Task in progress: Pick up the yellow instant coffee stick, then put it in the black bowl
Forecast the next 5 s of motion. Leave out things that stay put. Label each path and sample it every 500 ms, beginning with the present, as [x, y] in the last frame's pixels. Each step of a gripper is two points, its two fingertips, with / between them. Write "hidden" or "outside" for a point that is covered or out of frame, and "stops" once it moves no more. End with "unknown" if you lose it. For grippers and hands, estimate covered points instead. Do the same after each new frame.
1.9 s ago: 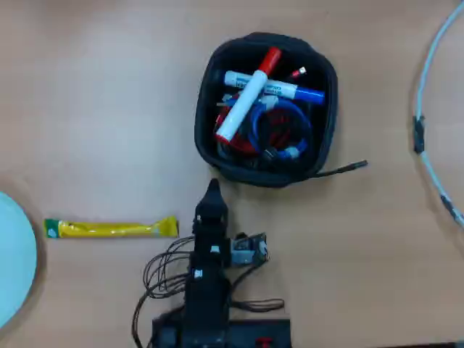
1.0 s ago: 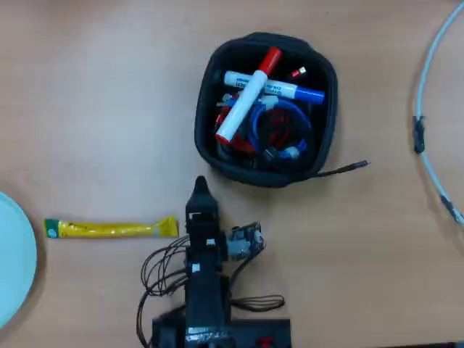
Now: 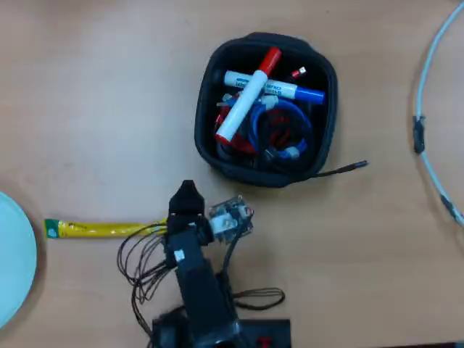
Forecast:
gripper: [184, 185]/[184, 229] [161, 184]/[152, 229] [136, 195]/[125, 239] [124, 198]/[116, 241] [107, 198]/[102, 240] [94, 202]/[92, 244] [94, 204]/[90, 246] [97, 199]/[91, 240] [96, 209]/[92, 240] [91, 236]/[91, 237] [97, 237]/[97, 238]

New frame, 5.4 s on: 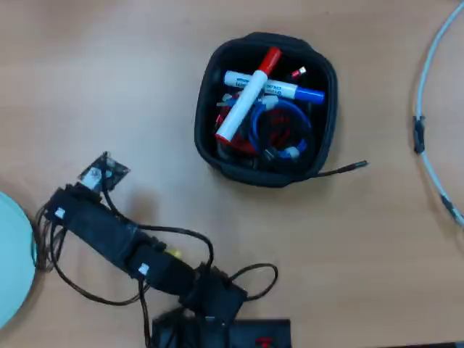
yellow instant coffee stick: [113, 231] [120, 210] [126, 188] [158, 167] [182, 139] [189, 115] [202, 118] [214, 121] [220, 117] [227, 113] [229, 113]
gripper: [104, 226]/[104, 227] [95, 205]/[95, 205] [115, 181]/[115, 181] [154, 158]/[153, 158] [167, 124]/[167, 124] [187, 94]/[187, 95] [215, 107]/[215, 107] [222, 115]/[222, 115] [234, 111]/[234, 111] [242, 111]/[242, 111] [257, 94]/[242, 108]

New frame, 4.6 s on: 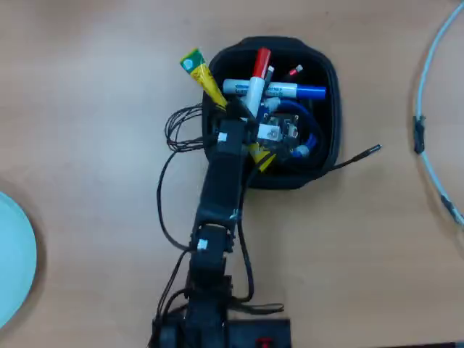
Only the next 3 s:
yellow instant coffee stick: [228, 112] [229, 113] [231, 114] [222, 132] [215, 146] stops
gripper: [242, 111]/[242, 111] [259, 90]/[240, 108] [256, 96]/[236, 118] [212, 144]/[199, 172] [180, 171]/[178, 198] [191, 183]/[189, 206] [207, 200]/[203, 223]

